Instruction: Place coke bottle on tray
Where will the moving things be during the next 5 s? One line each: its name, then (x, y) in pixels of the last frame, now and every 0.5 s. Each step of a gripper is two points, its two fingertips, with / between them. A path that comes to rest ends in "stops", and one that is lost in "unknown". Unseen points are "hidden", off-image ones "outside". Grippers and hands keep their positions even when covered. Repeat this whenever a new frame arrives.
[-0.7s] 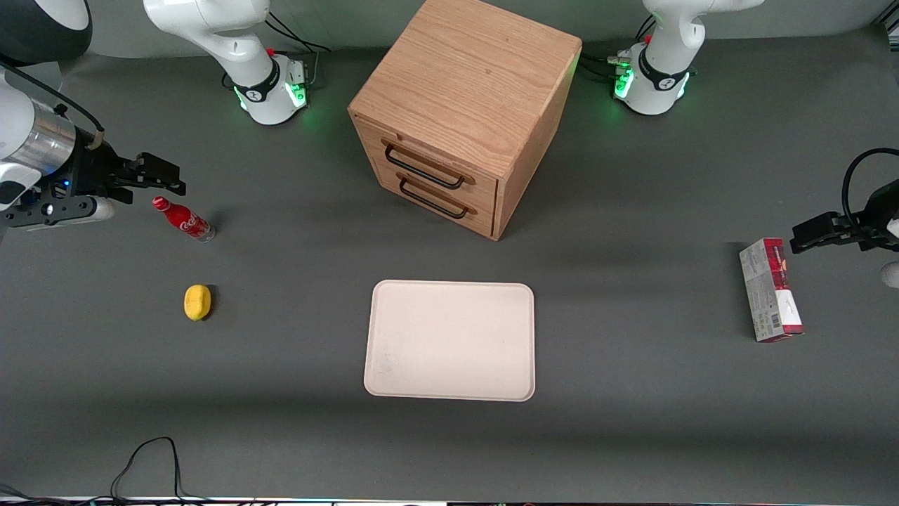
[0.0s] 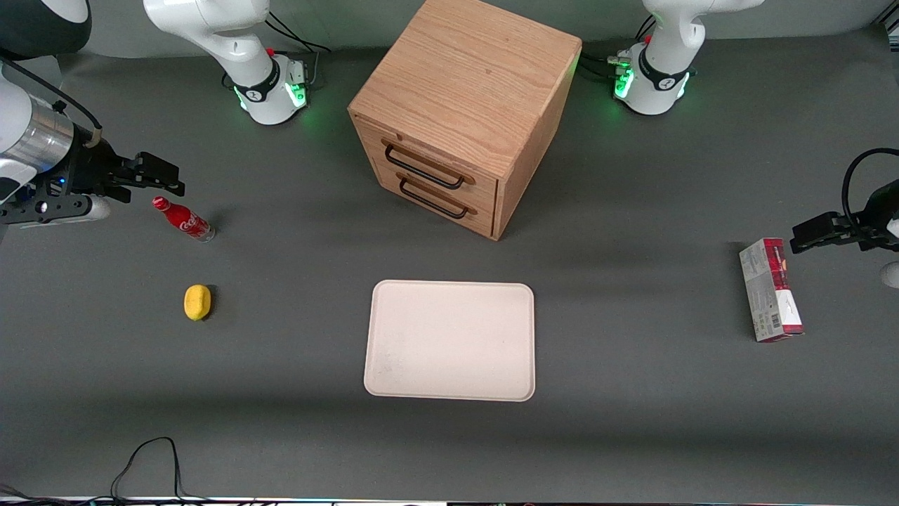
gripper: (133, 198)/(182, 191) (122, 201)/(173, 196) (113, 199)/(165, 195) (41, 167)/(95, 162) (64, 161)/(112, 155) (118, 192)/(157, 186) (143, 202)/(179, 196) (141, 205)/(176, 199) (144, 206)/(177, 201) (160, 208)/(173, 206) (161, 208)/(173, 206)

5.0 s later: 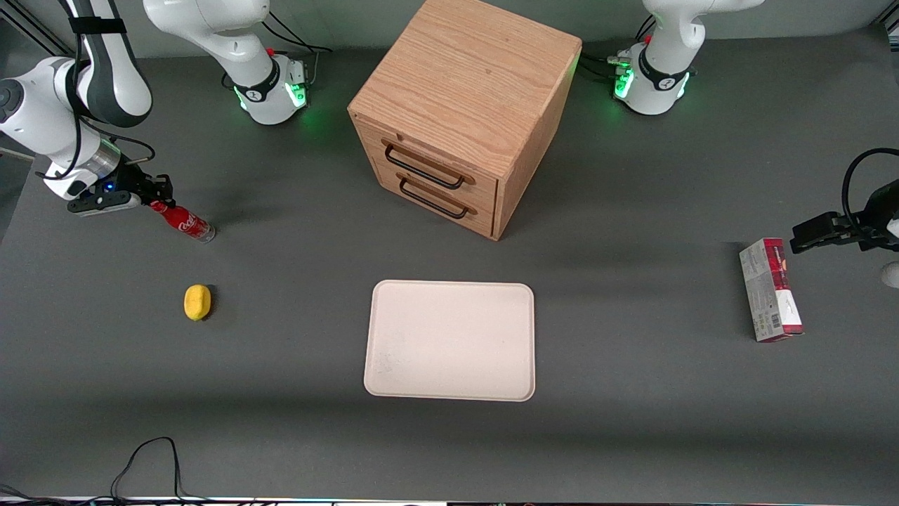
red coke bottle: (184, 219) (161, 225) (145, 235) (189, 265) (284, 306) (333, 333) (373, 354) (377, 353) stops
gripper: (161, 208)/(173, 206) (130, 213)/(144, 211) (101, 217)/(118, 214) (135, 241)/(153, 240) (296, 311)/(312, 313) (349, 343)/(363, 345) (359, 343)/(372, 345) (364, 343)/(378, 345) (351, 344)/(389, 348) (349, 344)/(391, 348) (285, 322)/(331, 321)

